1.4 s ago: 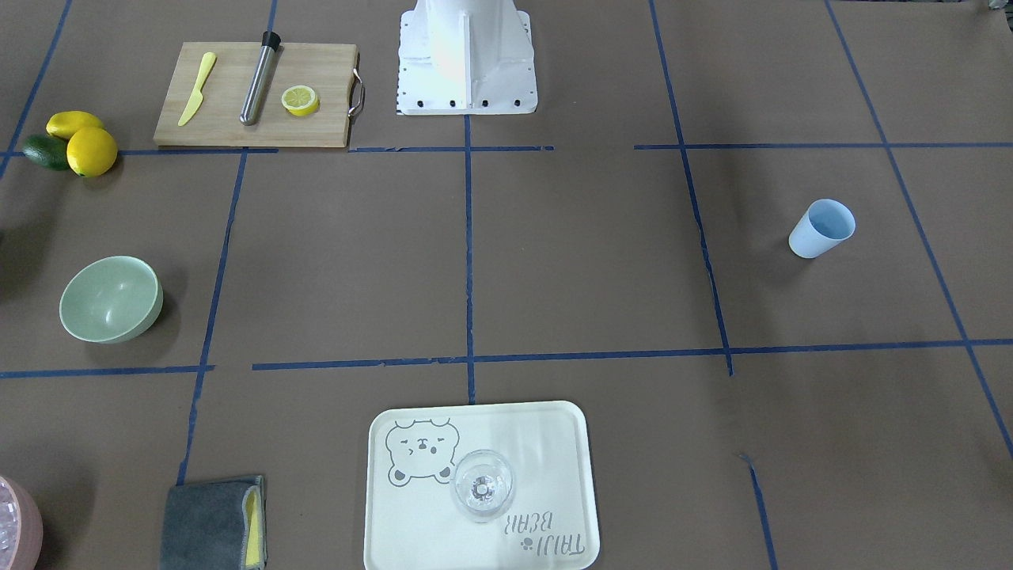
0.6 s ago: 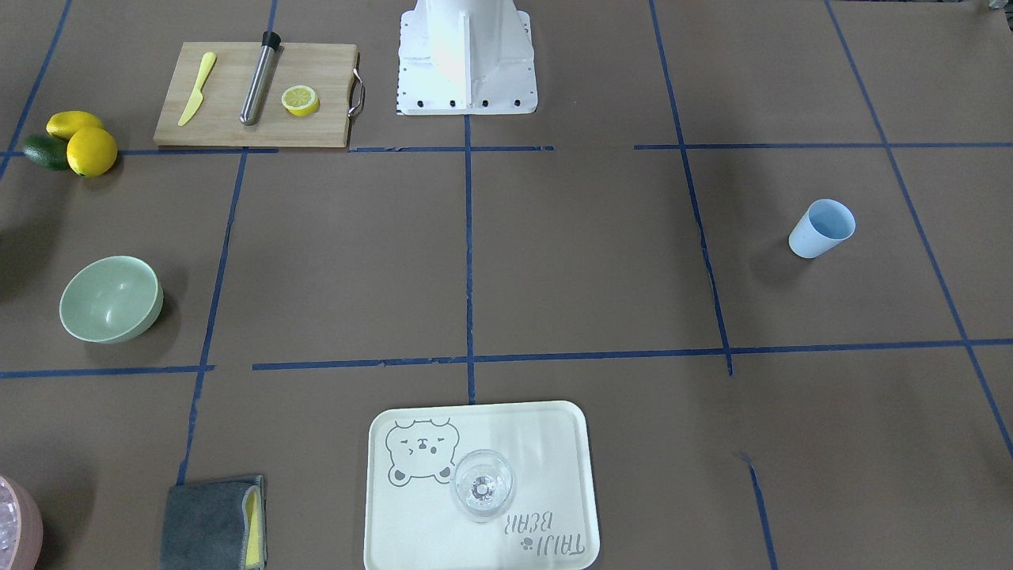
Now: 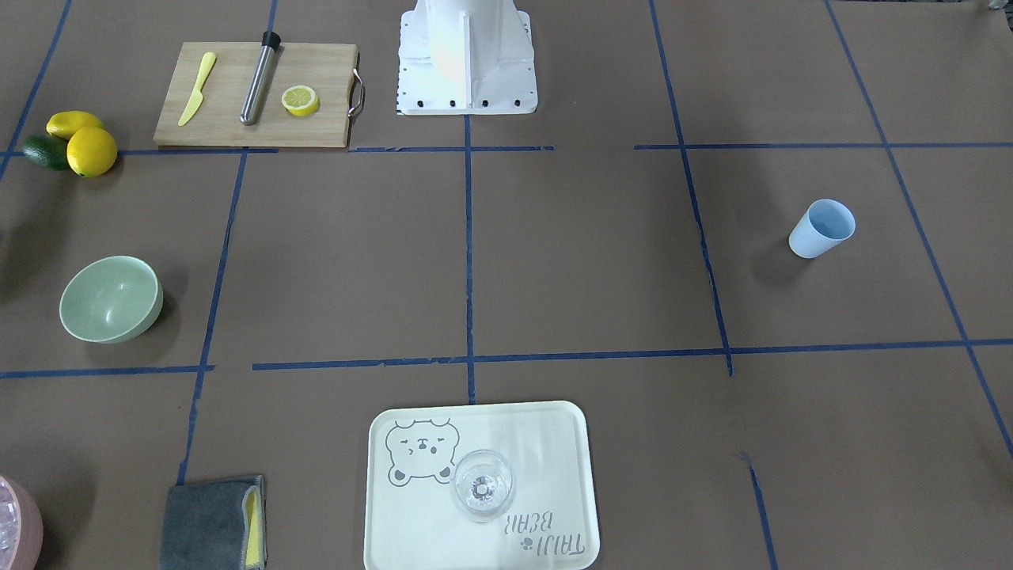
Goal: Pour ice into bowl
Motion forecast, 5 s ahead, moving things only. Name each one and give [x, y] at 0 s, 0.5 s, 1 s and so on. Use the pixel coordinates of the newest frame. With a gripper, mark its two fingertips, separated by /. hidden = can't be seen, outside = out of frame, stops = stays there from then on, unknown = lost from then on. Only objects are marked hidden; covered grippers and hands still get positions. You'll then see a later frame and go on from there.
light green bowl: [111, 299] [111, 299] [111, 299] [111, 299] [116, 295] [133, 277] [174, 263] [278, 259] [376, 259] [474, 258] [538, 259]
robot's left gripper: outside [990, 168]/[929, 157] [953, 141]/[896, 133] [949, 142]/[893, 136] [937, 145]/[881, 140] [895, 155]/[843, 153] [856, 158]/[805, 158] [832, 159]/[784, 161] [832, 170]/[785, 175] [843, 178]/[797, 184] [854, 184]/[809, 191]
robot's right gripper: outside outside [54, 274]/outside [114, 302]/[57, 299] [109, 304]/[71, 302] [97, 290]/[93, 290] [133, 269]/[130, 269] [277, 255]/[274, 255] [381, 240]/[378, 239] [442, 250]/[439, 249] [512, 264]/[510, 263]

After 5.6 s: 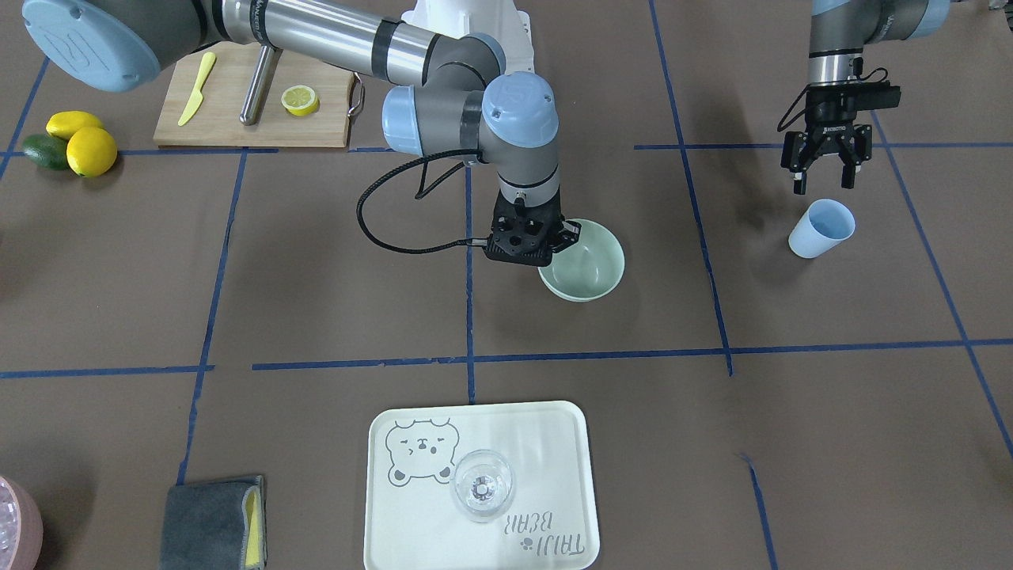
robot's left gripper: [846, 189]/[801, 195] [835, 196]/[791, 202] [828, 202]/[784, 207] [836, 206]/[791, 211] [838, 214]/[792, 220] [842, 219]/[797, 226] [840, 236]/[793, 243] [847, 242]/[800, 251] [841, 247]/[795, 254] [850, 253]/[811, 260] [861, 249]/[816, 253]
robot's right gripper: [540, 259]/[537, 258] [557, 255]/[528, 251] [576, 251]/[522, 243] [570, 250]/[515, 242] [541, 240]/[486, 231] [469, 231]/[413, 225] [441, 234]/[385, 228] stops

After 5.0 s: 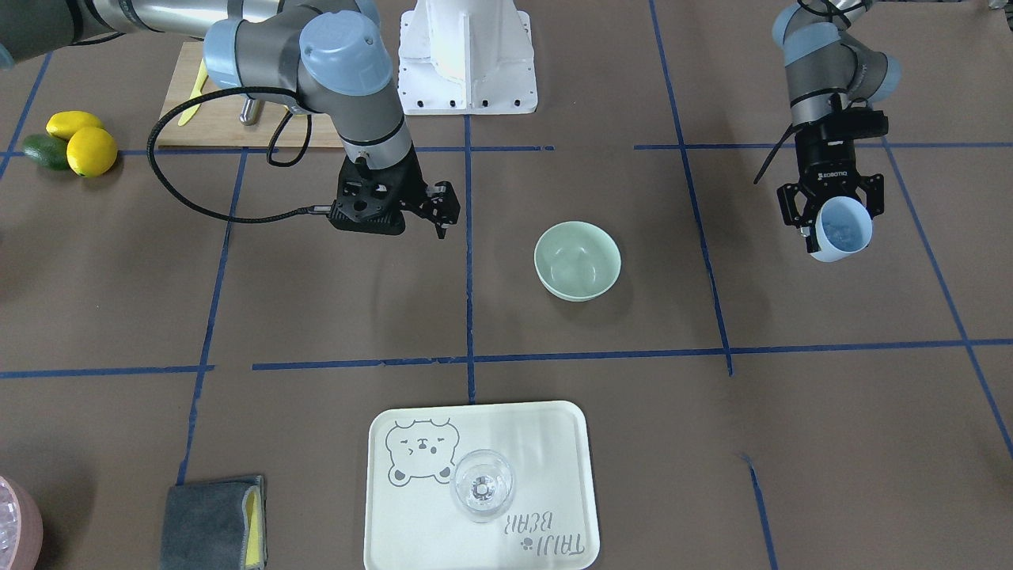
light blue cup: [840, 230] [800, 228] [739, 238] [690, 242] [658, 236] [654, 231] [658, 227] [656, 222] [651, 219] stops
pile of clear ice cubes: [837, 238] [797, 237] [738, 247] [689, 251] [656, 246] hidden hidden hidden [597, 243] [572, 268] [574, 270]
robot's left gripper: [861, 249]/[816, 253] [823, 250]/[775, 251] [765, 258]/[716, 257] [712, 271]/[665, 273] [678, 259]/[636, 262] [677, 247]/[646, 256] [670, 239]/[652, 251] [664, 234]/[657, 247] [654, 231]/[653, 245] [650, 227]/[653, 242] [648, 225]/[651, 241]
robot's right gripper: [440, 234]/[383, 228] [432, 229]/[375, 224] [413, 229]/[356, 225] [384, 227]/[326, 224] stops

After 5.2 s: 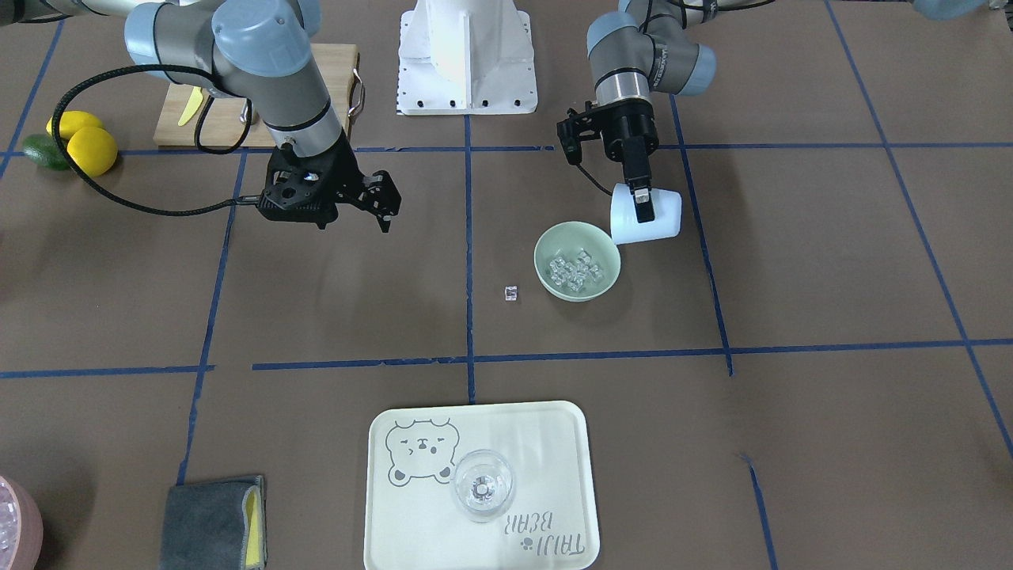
light blue cup: [646, 214] [646, 208] [643, 203] [633, 198] [623, 193] [622, 191] [655, 194] [750, 198] [804, 206] [824, 217] [825, 228]
robot's left gripper: [648, 224]/[650, 240] [653, 217]/[645, 236] [657, 213]/[635, 232] [649, 215]/[611, 227] [646, 215]/[601, 220] [642, 211]/[595, 210] [671, 222]/[625, 221] [776, 225]/[731, 226] [835, 223]/[791, 222] [847, 237]/[804, 238] [843, 251]/[803, 252]

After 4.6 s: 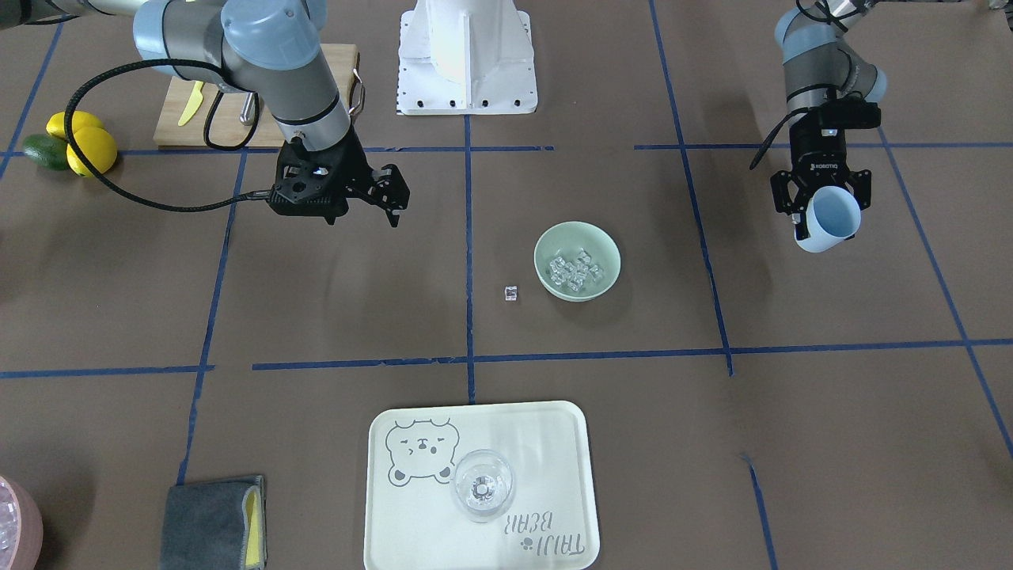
light blue cup: [828, 218] [824, 230] [821, 238] stops
robot's left gripper: [847, 239]/[805, 240] [842, 253]/[803, 254] [839, 258]/[801, 259] [835, 259]/[798, 260] [842, 254]/[791, 255] [840, 255]/[789, 255] [843, 253]/[793, 253] [849, 246]/[798, 245] [855, 234]/[803, 232] [855, 220]/[802, 215] [885, 226]/[826, 223]
robot's right gripper: [393, 223]/[336, 221] [396, 221]/[338, 220] [397, 220]/[339, 219] [397, 220]/[340, 218] [398, 218]/[341, 217] [399, 218]/[341, 216] [400, 216]/[342, 215] [403, 213]/[346, 211] [414, 207]/[358, 205] [436, 209]/[381, 208] [494, 227]/[438, 224]

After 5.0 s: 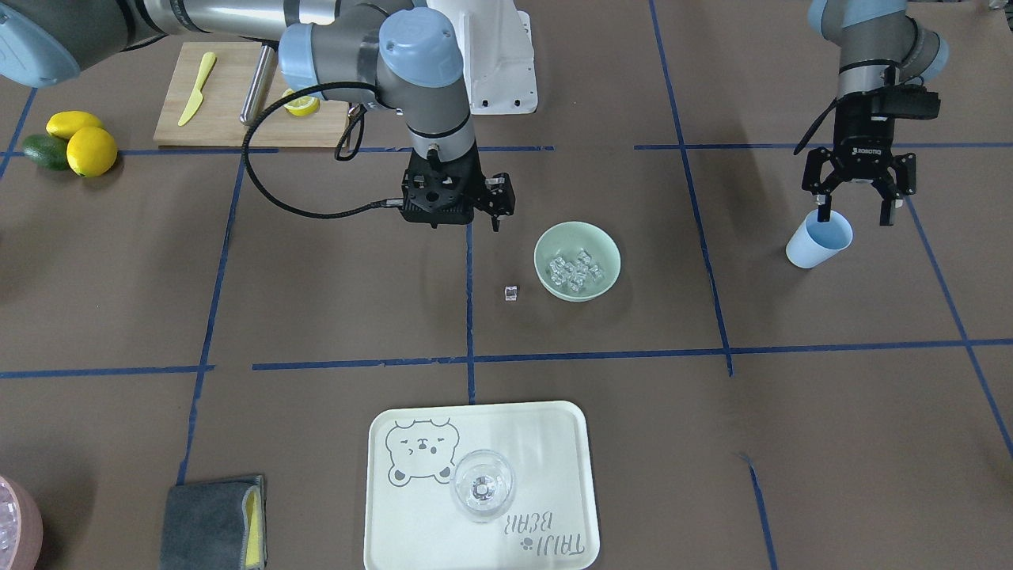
light green bowl: [576, 261] [576, 261] [576, 261] [576, 261] [581, 261] [588, 246] [572, 229] [486, 211] [353, 218] [222, 226] [112, 236]
pile of clear ice cubes: [575, 271] [575, 271] [575, 271] [575, 271] [578, 271] [585, 257] [570, 242] [489, 224] [362, 228] [239, 232] [134, 242]
robot's left gripper: [887, 227]/[827, 224] [939, 256]/[868, 259] outside/[954, 283] outside/[976, 277] outside/[977, 271] outside/[980, 258] outside/[975, 251] outside outside outside outside
robot's right gripper: [496, 228]/[440, 225] [545, 257]/[489, 254] [570, 269]/[514, 266] [568, 264]/[516, 261] [548, 266]/[533, 265] [551, 260]/[548, 260] [535, 237]/[532, 237] [447, 219]/[444, 219] [324, 222]/[320, 222] [186, 235]/[183, 235] [58, 243]/[55, 243]

